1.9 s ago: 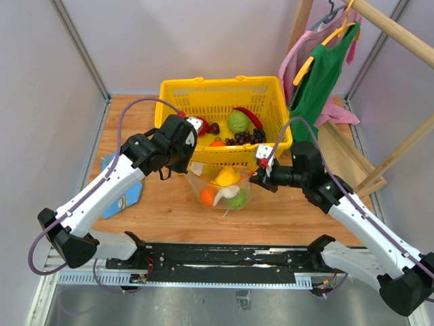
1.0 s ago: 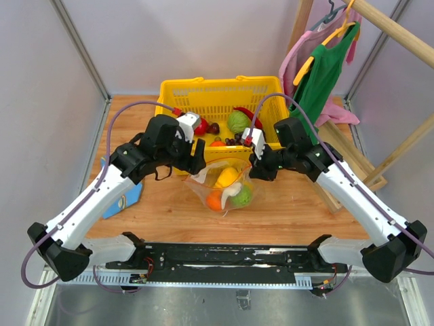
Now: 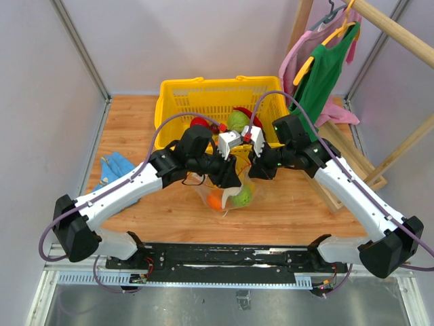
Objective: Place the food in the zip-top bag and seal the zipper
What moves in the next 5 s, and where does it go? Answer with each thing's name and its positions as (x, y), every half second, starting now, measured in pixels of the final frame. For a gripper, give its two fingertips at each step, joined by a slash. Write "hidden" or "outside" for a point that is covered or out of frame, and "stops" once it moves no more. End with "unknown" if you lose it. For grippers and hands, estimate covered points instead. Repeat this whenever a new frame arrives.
robot's left gripper: (238, 180)/(242, 185) (236, 181)/(236, 181) (233, 178)/(233, 178) (229, 177)/(229, 177) (230, 177)/(230, 177) (230, 179)/(230, 179) (227, 177)/(227, 177) (224, 169)/(231, 176) (231, 170)/(231, 170) stops
robot's right gripper: (248, 175)/(249, 174) (247, 175)/(248, 174) (246, 178)/(247, 176) (245, 185)/(251, 168) (239, 173)/(247, 156) (233, 166)/(238, 153) (234, 160)/(234, 160) (237, 164)/(237, 163) (238, 169)/(238, 165) (236, 171)/(236, 159) (234, 166)/(234, 166)

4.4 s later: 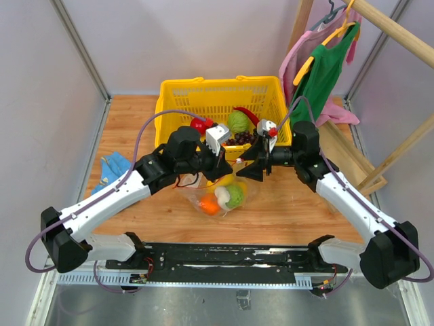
clear zip-top bag of food with red zipper: (220, 188) (222, 188) (223, 188) (224, 188) (223, 188) (223, 189) (225, 189) (225, 189) (226, 189) (233, 188) (234, 188)
robot's left gripper: (233, 171)/(233, 171) (233, 171)/(233, 171) (227, 162)/(233, 168) (229, 150)/(238, 162) (239, 160)/(243, 166) (239, 162)/(240, 163) (235, 162)/(235, 162) (235, 163)/(235, 163) (232, 163)/(232, 163) (230, 165)/(231, 165) (232, 168)/(232, 168)
robot's right gripper: (237, 173)/(238, 160) (234, 167)/(234, 165) (234, 166)/(234, 165) (236, 166)/(236, 165) (236, 167)/(236, 167) (237, 167)/(237, 167) (238, 165)/(238, 165) (234, 169)/(234, 162) (236, 164)/(236, 164) (238, 165)/(238, 164) (233, 170)/(233, 165)

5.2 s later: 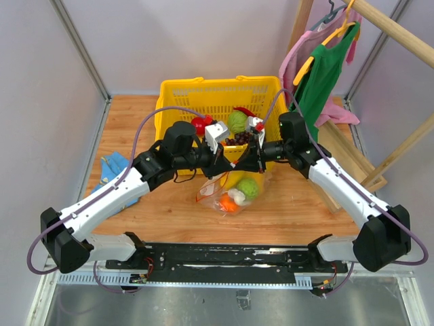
clear zip-top bag of food with red zipper: (234, 188) (241, 185) (241, 182) (238, 179) (230, 181) (227, 183) (226, 186) (227, 189) (237, 189) (248, 187) (250, 189)
robot's left gripper: (232, 168)/(233, 168) (230, 169)/(230, 169) (222, 172)/(223, 172) (218, 173)/(218, 173) (209, 179)/(209, 180) (211, 178)/(211, 178) (217, 178)/(217, 178) (219, 178)/(219, 179) (219, 176)/(219, 176) (211, 177)/(211, 177) (218, 166)/(227, 179)
robot's right gripper: (232, 168)/(232, 167) (236, 161)/(236, 161) (245, 154)/(245, 154) (259, 149)/(259, 148) (279, 143)/(280, 143) (259, 159)/(266, 149) (240, 174)/(242, 158) (236, 178)/(236, 171) (242, 174)/(242, 173) (259, 171)/(259, 170) (254, 176)/(254, 175)

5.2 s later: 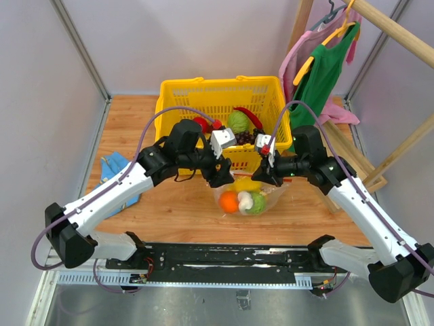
clear zip-top bag of food with red zipper: (249, 192) (248, 191) (247, 191) (247, 192) (247, 185) (245, 184) (242, 179) (237, 176) (244, 195) (256, 225) (256, 225)
robot's left gripper: (227, 164)/(234, 181) (234, 170)/(237, 179) (235, 175)/(236, 178) (231, 179)/(231, 180) (221, 181)/(222, 182) (215, 177)/(216, 178) (208, 167)/(209, 167) (200, 160)/(204, 161) (189, 154)/(207, 159) (170, 153)/(194, 155) (134, 150)/(158, 144)
robot's right gripper: (252, 178)/(252, 177) (250, 179)/(250, 178) (250, 179)/(250, 178) (255, 174)/(255, 174) (262, 169)/(262, 169) (258, 167)/(258, 167) (252, 155)/(254, 153) (260, 152)/(275, 137) (290, 155)/(317, 145) (298, 162)/(327, 158) (315, 161)/(347, 161)

